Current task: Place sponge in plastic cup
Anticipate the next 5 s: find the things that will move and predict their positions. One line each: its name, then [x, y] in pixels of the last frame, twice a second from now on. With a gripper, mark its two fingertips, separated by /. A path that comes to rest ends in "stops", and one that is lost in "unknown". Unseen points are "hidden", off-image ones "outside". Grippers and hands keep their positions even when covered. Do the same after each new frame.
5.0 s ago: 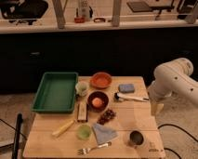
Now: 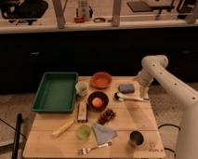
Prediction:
robot's right gripper: [142, 98]/[133, 82] [141, 97]/[132, 82] [141, 96]/[131, 82] [141, 96]/[130, 82] [140, 96]/[129, 82] [138, 95]/[130, 81] [135, 95]/[127, 81] [132, 95]/[125, 81] [129, 94]/[124, 85] [128, 91]/[127, 89] [128, 89]/[128, 88]

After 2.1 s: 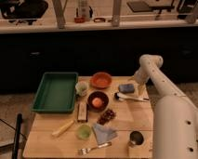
blue sponge: [127, 88] [127, 88] [127, 88] [126, 88] [126, 88] [127, 88] [127, 88] [126, 89] [124, 90] [123, 91] [121, 92]
robot's right gripper: [140, 96]/[129, 82] [137, 95]/[129, 80] [134, 95]/[127, 81] [132, 96]/[125, 81] [129, 94]/[125, 86] [127, 90]/[127, 89] [128, 87]/[128, 87] [128, 85]/[127, 85] [125, 85]/[125, 84] [123, 86]/[122, 85] [123, 87]/[121, 85]

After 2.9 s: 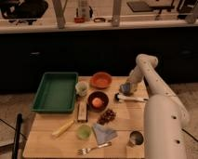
blue sponge: [127, 88] [126, 89] [125, 90] [123, 91] [122, 91] [120, 92] [119, 93] [118, 94] [116, 95] [115, 95] [113, 96]
robot's right gripper: [128, 89]/[128, 88] [128, 86]/[128, 85] [126, 85]/[126, 84] [123, 85]/[122, 84] [123, 86]/[121, 84] [122, 87]/[120, 85] [121, 90]/[118, 87] [121, 94]/[115, 88] [119, 96]/[114, 90] [117, 97]/[112, 92] [116, 99]/[110, 94]

